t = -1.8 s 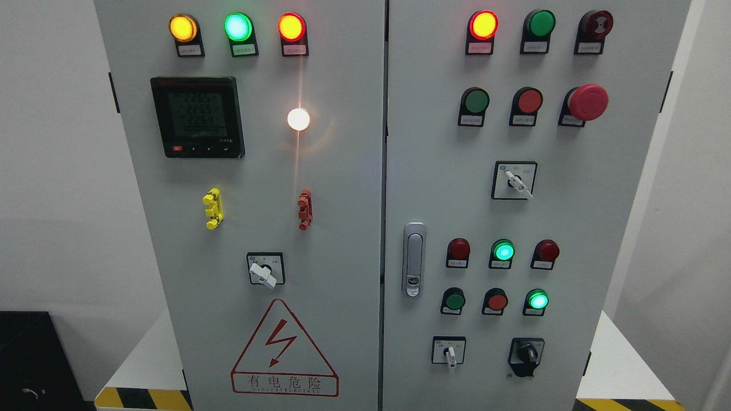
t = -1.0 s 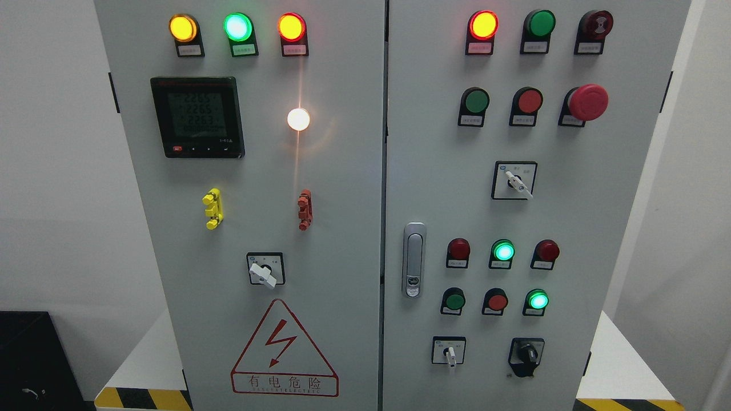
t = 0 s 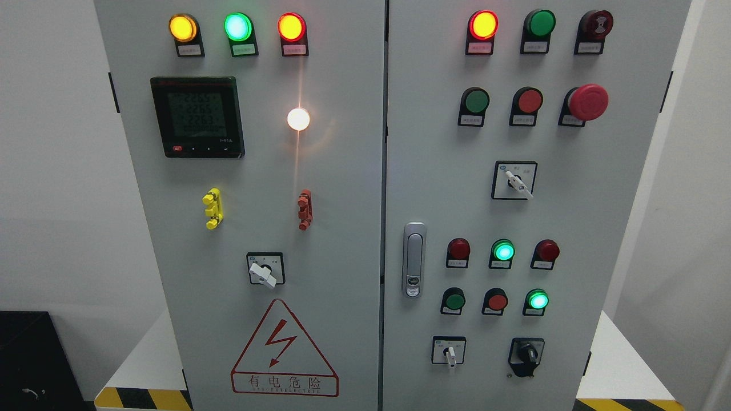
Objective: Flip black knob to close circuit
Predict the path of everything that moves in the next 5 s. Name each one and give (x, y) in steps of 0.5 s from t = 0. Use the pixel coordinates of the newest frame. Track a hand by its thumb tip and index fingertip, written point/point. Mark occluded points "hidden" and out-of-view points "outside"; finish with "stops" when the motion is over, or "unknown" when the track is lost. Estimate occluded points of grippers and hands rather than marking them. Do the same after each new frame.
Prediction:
grey robot hand: outside outside outside outside outside outside outside (500, 391)/(552, 381) (501, 373)/(553, 362) (506, 367)/(557, 357) (513, 365)/(564, 356)

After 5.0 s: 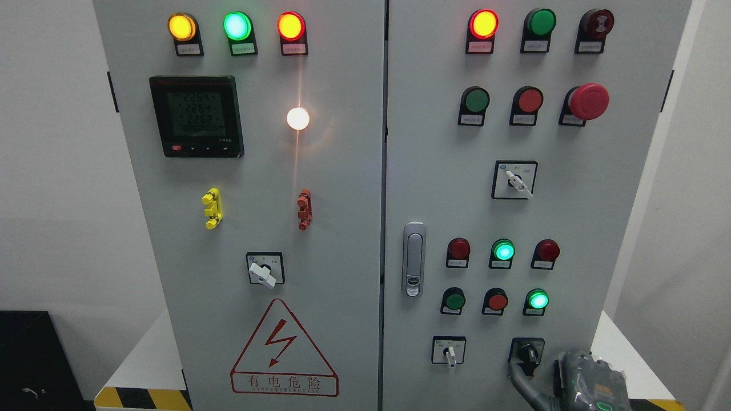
grey robot hand: (513, 365)/(564, 356) (516, 367)/(568, 358) (519, 369)/(572, 360) (522, 369)/(576, 361) (528, 372)/(579, 360) (531, 372)/(583, 358) (532, 372)/(584, 357) (530, 371)/(583, 358) (520, 369)/(571, 361) (520, 376)/(570, 374) (505, 387)/(551, 384)

